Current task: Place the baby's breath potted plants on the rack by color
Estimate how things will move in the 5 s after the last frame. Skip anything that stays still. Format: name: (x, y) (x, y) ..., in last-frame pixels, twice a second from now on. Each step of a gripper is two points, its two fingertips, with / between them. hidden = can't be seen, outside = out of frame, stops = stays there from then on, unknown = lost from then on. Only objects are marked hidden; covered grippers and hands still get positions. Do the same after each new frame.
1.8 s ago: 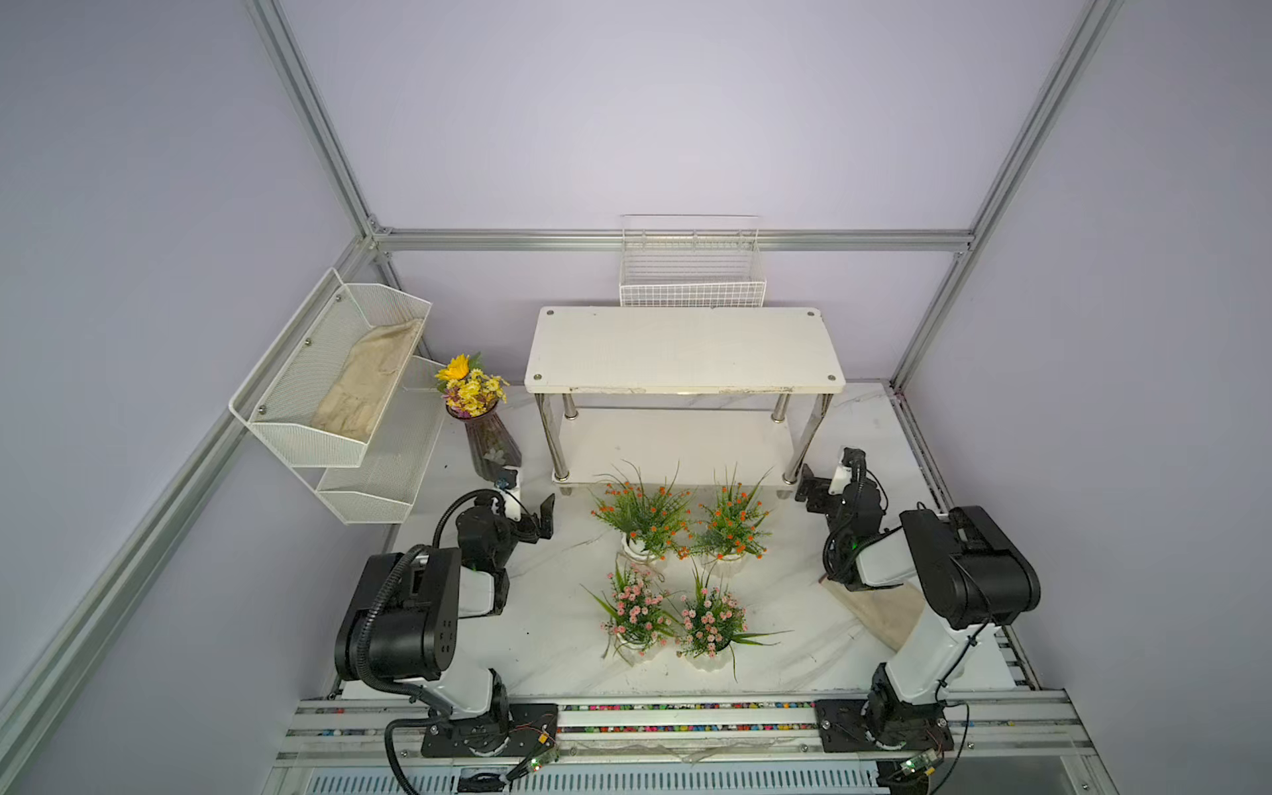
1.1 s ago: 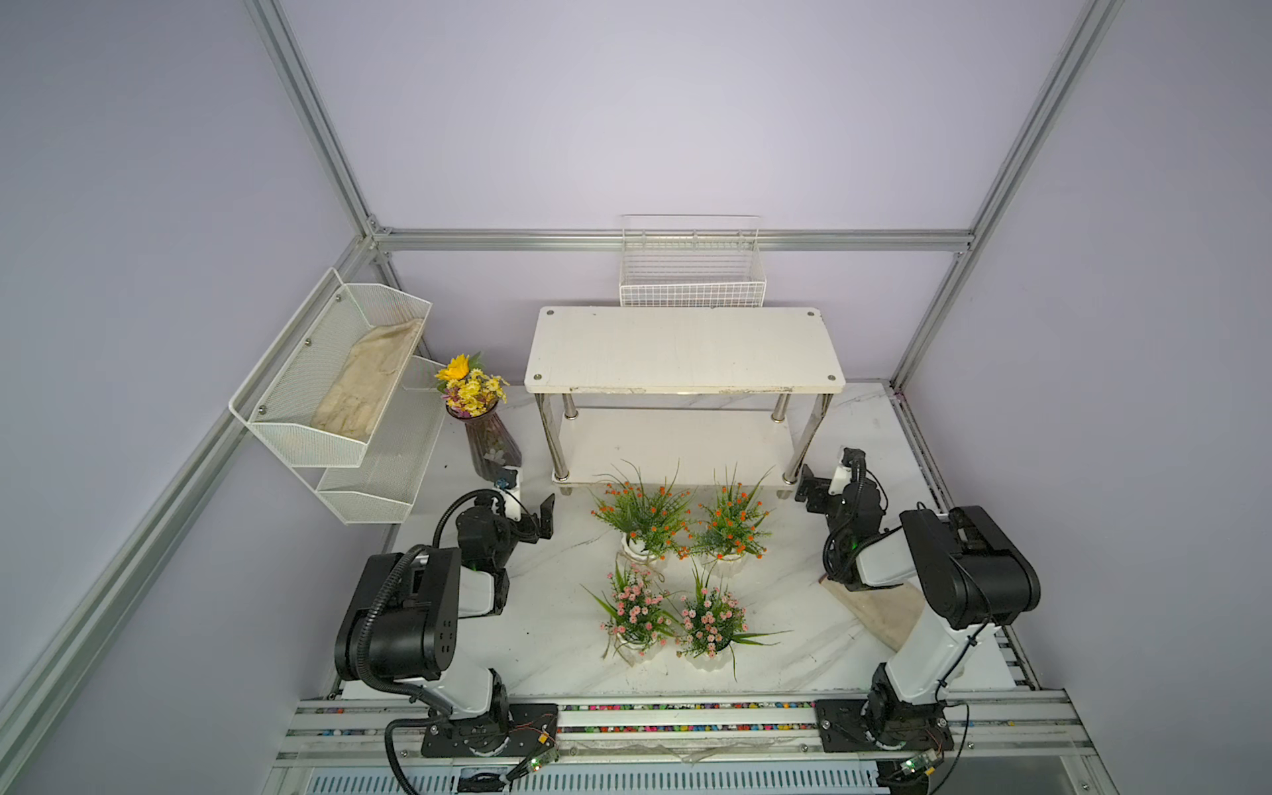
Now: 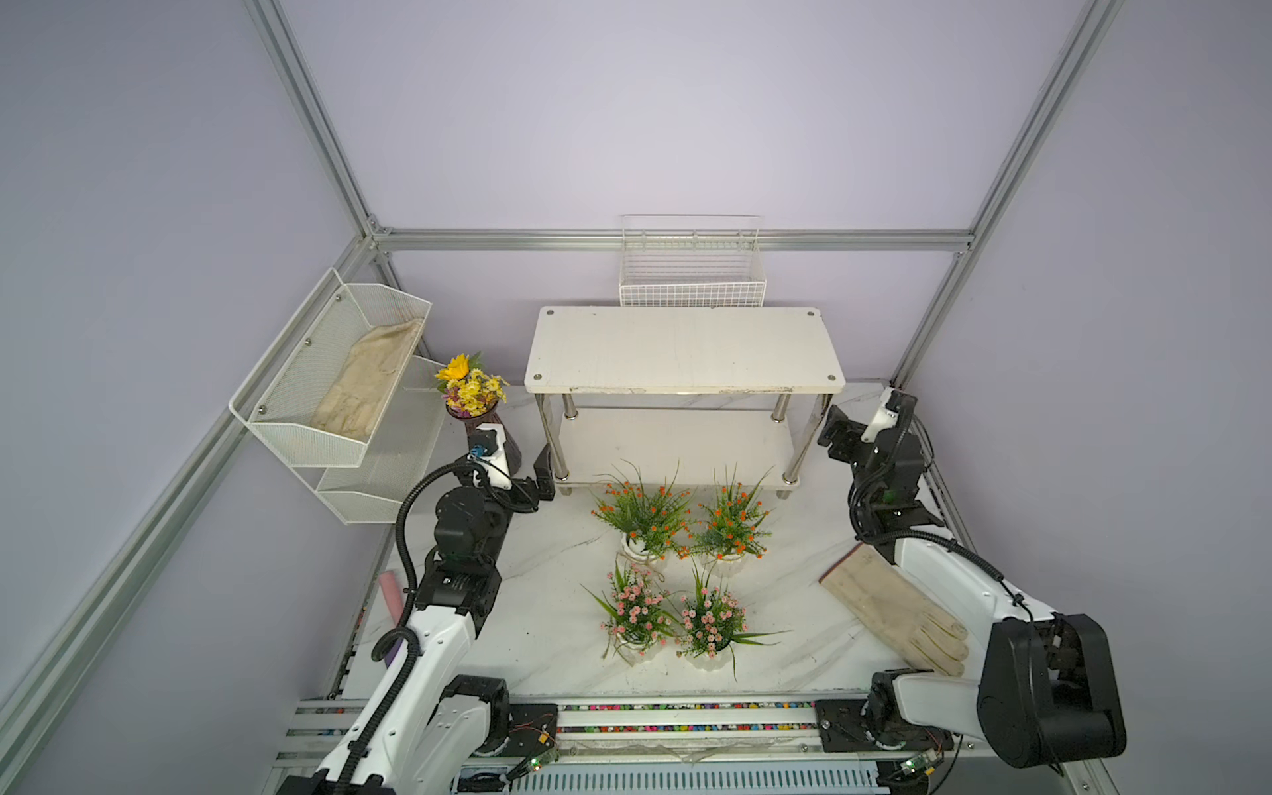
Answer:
robot's left gripper: (491, 443)/(548, 447) (555, 487)/(607, 490) (550, 541)/(604, 543) (554, 596)/(602, 599) (531, 615)/(578, 610) (519, 618)/(572, 607) (561, 608)/(605, 605) (593, 606)/(623, 607) (600, 623)/(622, 624) (606, 625)/(622, 625) (616, 622)/(620, 622)
robot's right gripper: (831, 408)/(876, 422) (827, 438)/(867, 455) (799, 478)/(836, 489) stops

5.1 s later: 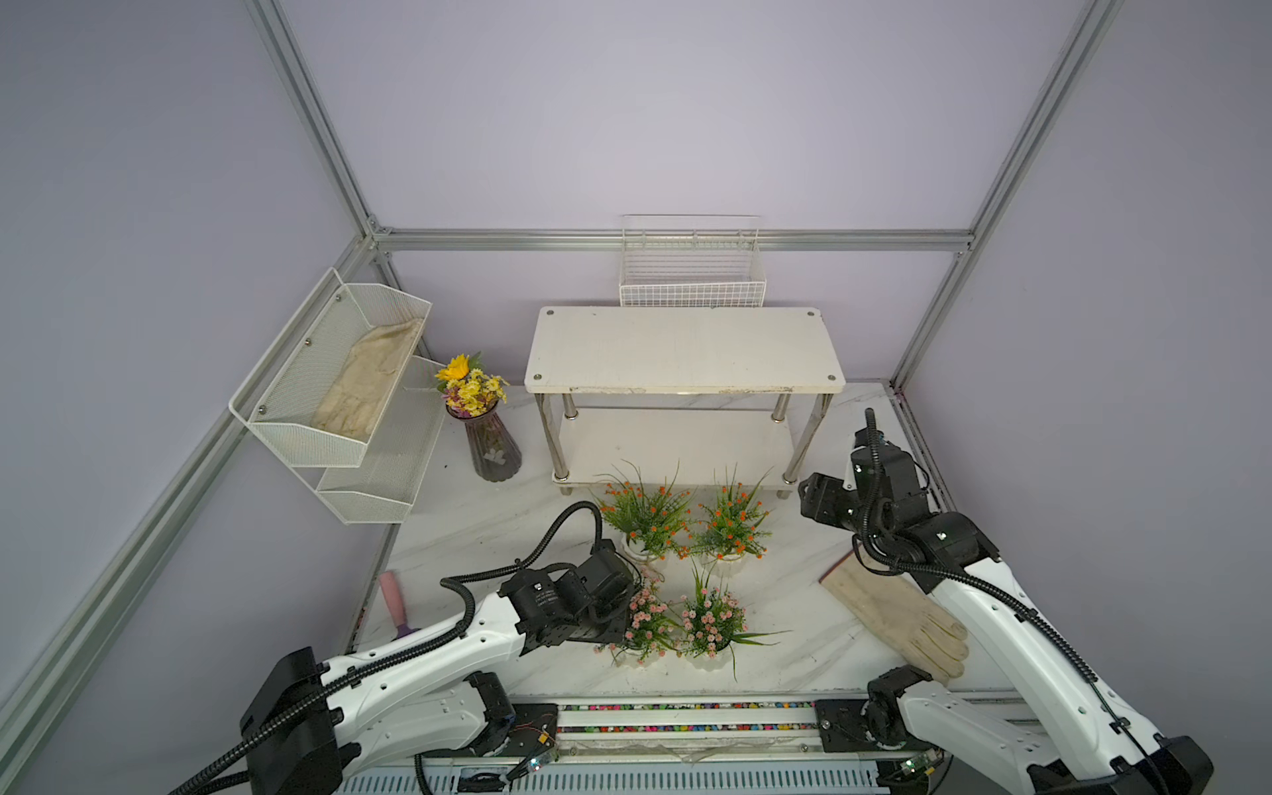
pink flower potted plant: (642, 622) (630, 622) (633, 569) (639, 519) (635, 472) (645, 463) (640, 457) (640, 462) stops
robot's left gripper: (615, 622)/(619, 622) (598, 618)/(603, 619) (603, 563)/(607, 563) (602, 507)/(606, 508) (607, 469)/(611, 470) (631, 467)/(636, 467) (625, 462)/(629, 462) (624, 464)/(628, 465) (628, 469)/(632, 469) stops
robot's right gripper: (800, 487)/(835, 497) (792, 487)/(826, 495) (763, 488)/(796, 487) (711, 516)/(753, 499) (672, 537)/(715, 497) (641, 536)/(685, 485) (631, 522)/(677, 470) (633, 510)/(682, 460) (629, 511)/(678, 462) (632, 504)/(682, 456) (631, 499)/(679, 452)

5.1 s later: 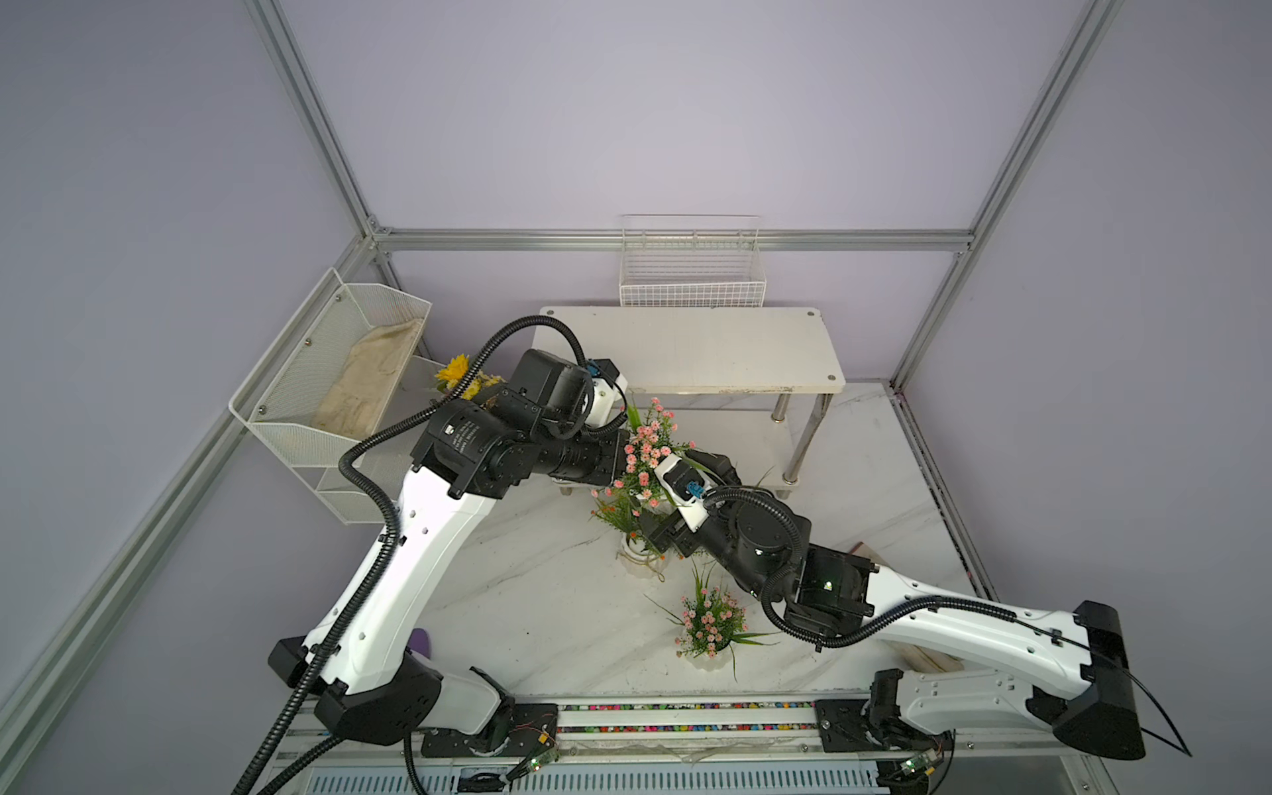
pink flower potted plant: (650, 461) (652, 457) (654, 453) (661, 451) (669, 449) (671, 425) (675, 380) (708, 326) (752, 294) (785, 285) (785, 286)
robot's left gripper: (635, 466)/(639, 466) (639, 464)/(643, 464) (639, 462)/(643, 463) (639, 464)/(662, 467) (626, 460)/(663, 465) (590, 447)/(636, 451) (571, 465)/(618, 470) (556, 476)/(605, 480) (546, 486)/(595, 491) stops
robot's right gripper: (631, 499)/(679, 452) (634, 494)/(682, 448) (636, 492)/(680, 448) (640, 489)/(683, 447) (644, 490)/(686, 449) (648, 482)/(692, 442) (652, 432)/(702, 397) (681, 361)/(738, 336) (725, 325)/(779, 314) (753, 313)/(804, 310) (748, 315)/(801, 312)

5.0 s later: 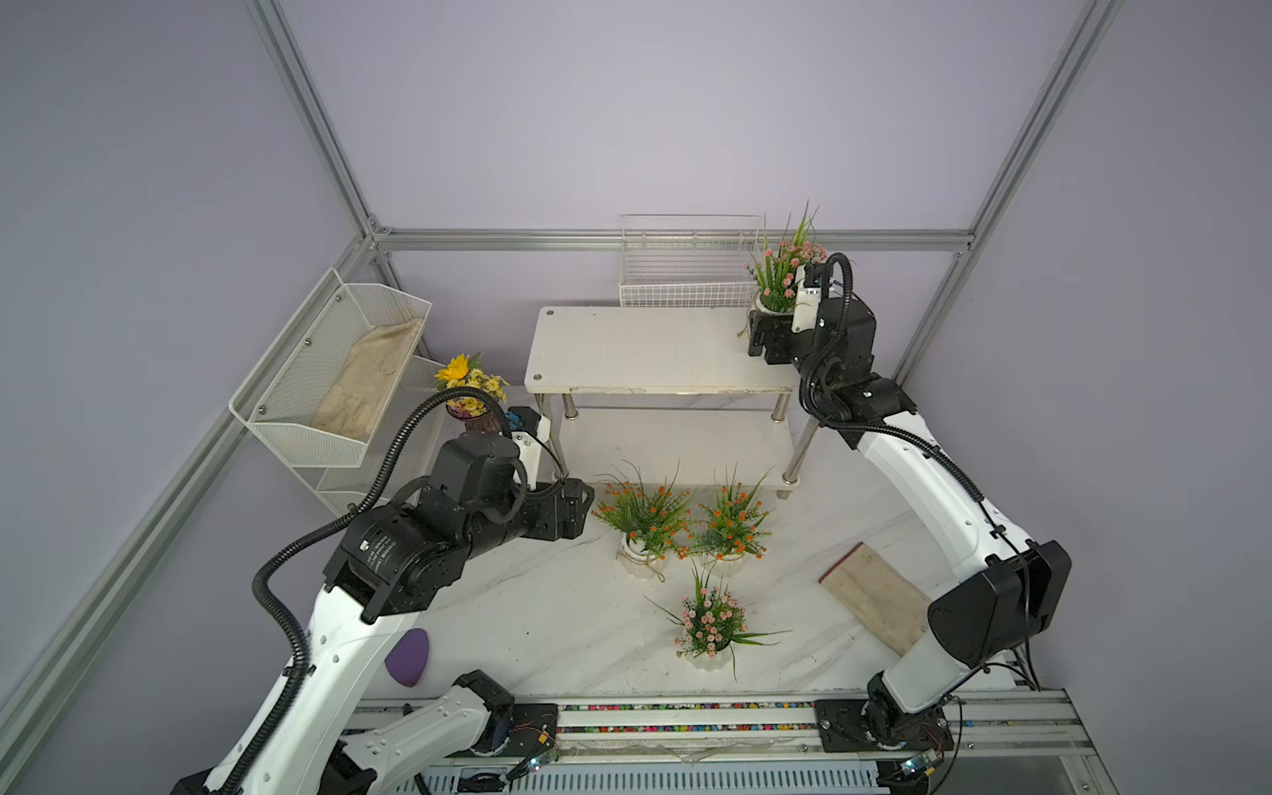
pink flower potted plant: (710, 626) (710, 626) (710, 626) (710, 626) (710, 626) (710, 626) (710, 626) (708, 628) (704, 622) (679, 561) (670, 491)
robot's left gripper: (540, 488)/(593, 493) (541, 487)/(595, 493) (539, 486)/(594, 493) (540, 507)/(594, 513) (536, 527)/(590, 534) (533, 529)/(587, 535) (532, 531)/(586, 537) (531, 534)/(585, 540) (530, 544)/(585, 551) (568, 543)/(613, 556) (604, 493)/(649, 515)
robot's right gripper: (748, 315)/(802, 313) (758, 316)/(813, 312) (767, 334)/(823, 332) (799, 405)/(850, 409) (783, 522)/(818, 528) (749, 619)/(778, 621) (733, 627)/(755, 629) (727, 627)/(744, 628) (726, 623)/(732, 622) (696, 565)/(702, 564) (689, 495)/(695, 494)

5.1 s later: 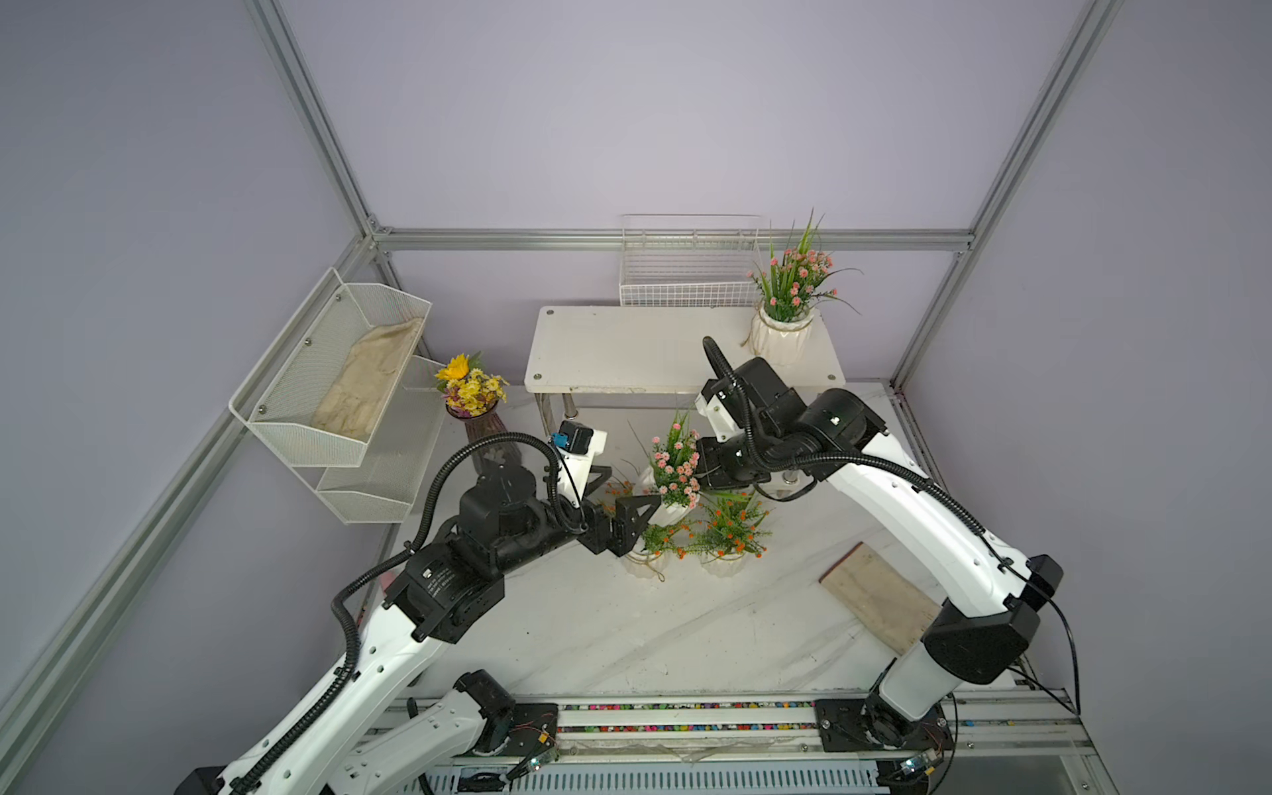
pink flower potted plant: (672, 475) (670, 458) (674, 456) (674, 461) (673, 462) (665, 459) (644, 434) (624, 389) (614, 334) (607, 310) (602, 302)
robot's left gripper: (613, 472)/(659, 500) (613, 448)/(654, 510) (639, 445)/(677, 499) (653, 446)/(688, 499) (664, 448)/(694, 495) (656, 449)/(688, 495) (629, 437)/(668, 477) (602, 384)/(652, 419) (582, 329)/(637, 354) (574, 307)/(625, 319) (579, 304)/(628, 313)
robot's right gripper: (690, 479)/(695, 479) (690, 455)/(696, 455) (691, 461)/(697, 461) (688, 466)/(694, 465) (687, 467)/(692, 467) (679, 459)/(701, 456) (698, 439)/(726, 438) (715, 440)/(746, 438) (724, 457)/(754, 455) (737, 477)/(768, 476) (738, 482)/(775, 481)

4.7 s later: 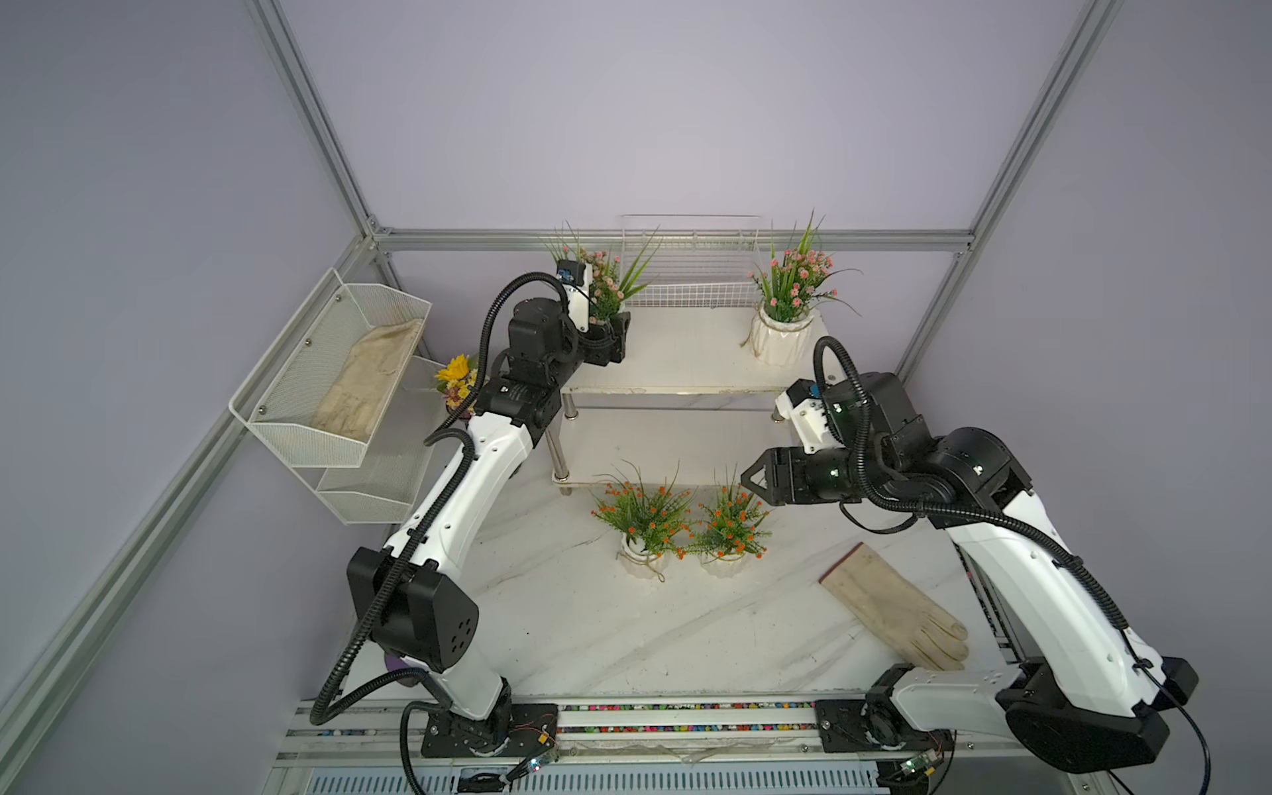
robot's left gripper: (578, 304)/(627, 314) (578, 305)/(627, 314) (567, 288)/(625, 299) (526, 351)/(588, 366) (545, 466)/(592, 476) (588, 546)/(628, 554) (568, 567)/(609, 568) (562, 573)/(604, 573) stops
robot's right gripper: (741, 480)/(773, 479) (735, 481)/(774, 480) (730, 479)/(772, 479) (730, 482)/(772, 480) (746, 518)/(780, 516) (707, 540)/(731, 532) (673, 577)/(685, 573) (660, 562)/(671, 559) (657, 541)/(673, 538) (652, 532)/(666, 530) (653, 527)/(658, 527)

